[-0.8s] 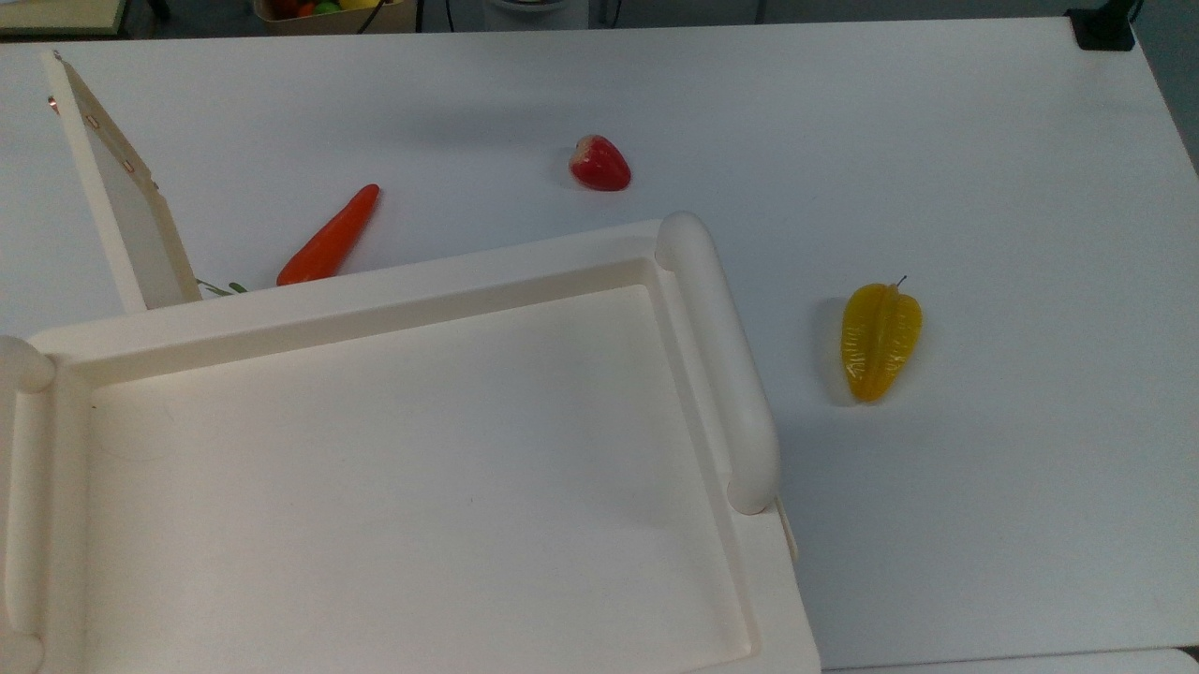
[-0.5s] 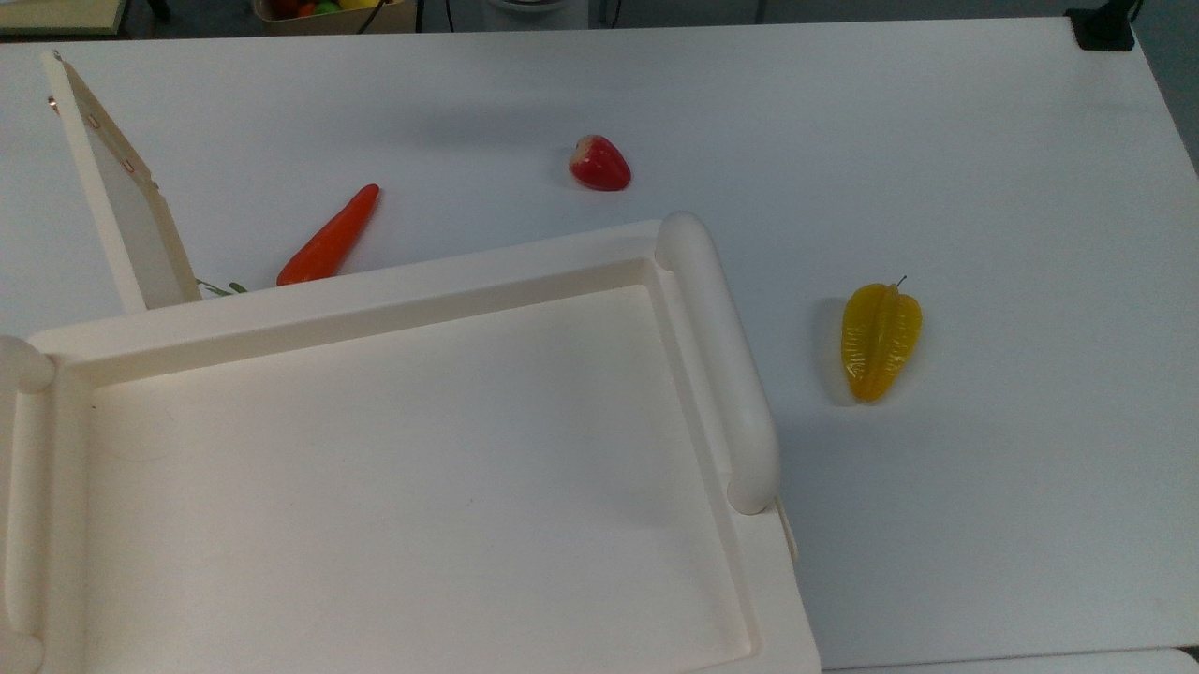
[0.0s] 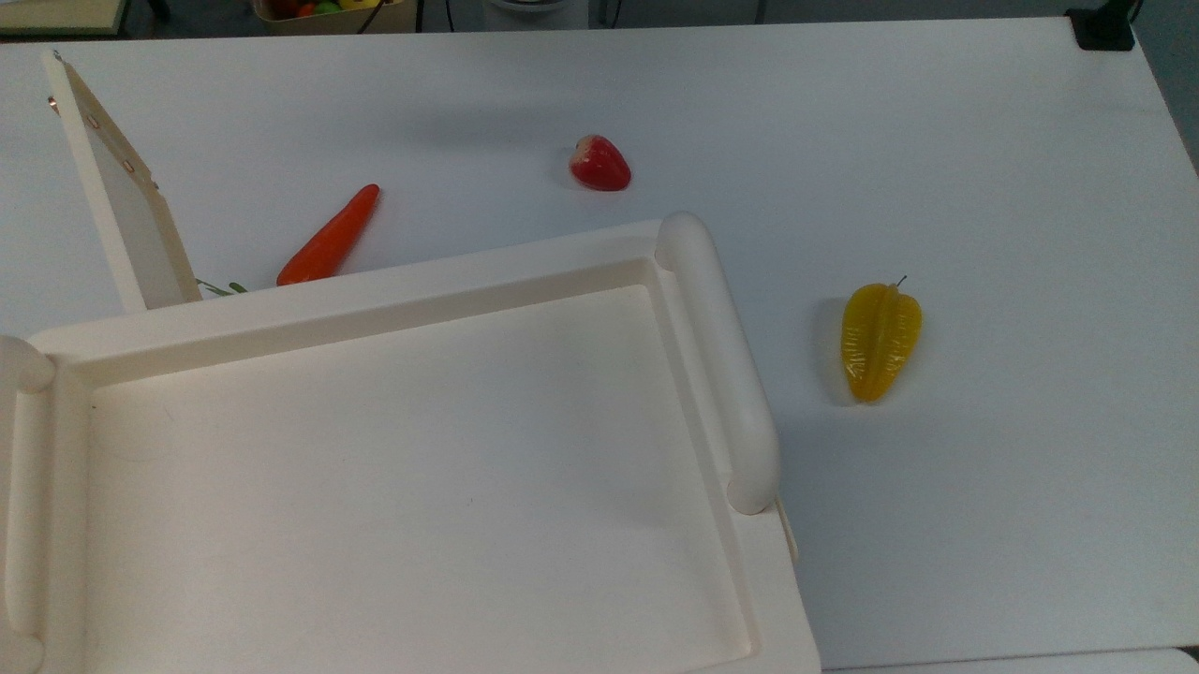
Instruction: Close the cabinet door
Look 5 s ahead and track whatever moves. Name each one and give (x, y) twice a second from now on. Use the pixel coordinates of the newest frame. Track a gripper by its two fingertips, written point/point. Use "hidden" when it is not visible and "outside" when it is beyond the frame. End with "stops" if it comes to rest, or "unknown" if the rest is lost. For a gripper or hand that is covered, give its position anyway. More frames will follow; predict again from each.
white cabinet door: (144, 240) (144, 240) (144, 240) (144, 240) (144, 240) (144, 240) (144, 240) (144, 240) (172, 235) (227, 230) (288, 237)
gripper: outside outside/(366, 1) (292, 10)/(355, 9) (323, 13)/(324, 12) (251, 6)/(252, 6) (148, 28)/(148, 28) (77, 110)/(78, 109) (34, 171)/(35, 171) (72, 205)/(73, 205) (179, 224)/(181, 223) (279, 248)/(280, 248)

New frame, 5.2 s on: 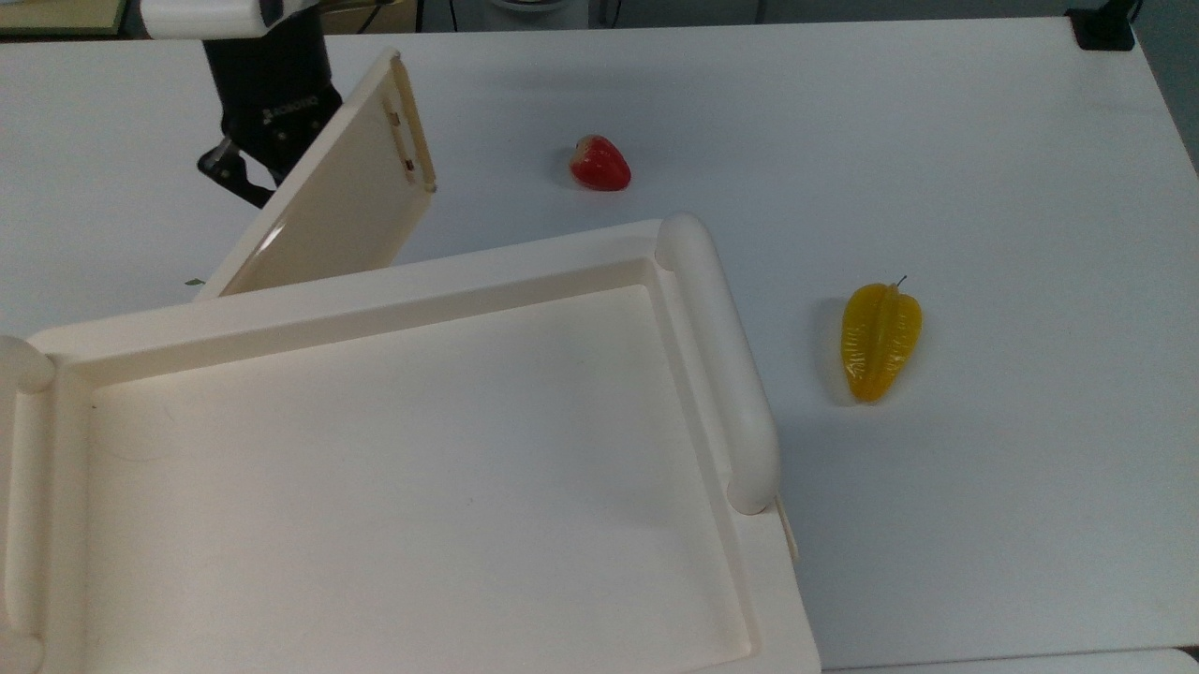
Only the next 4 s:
white cabinet door: (309, 241) (370, 282) hidden hidden hidden hidden hidden hidden hidden
gripper: (324, 256)/(325, 255) (449, 286)/(450, 286) (518, 331)/(520, 331) (533, 351)/(534, 350) (541, 368)/(542, 368) (551, 367)/(552, 367) (551, 288)/(552, 288) (445, 119)/(447, 119) (372, 55)/(428, 55)

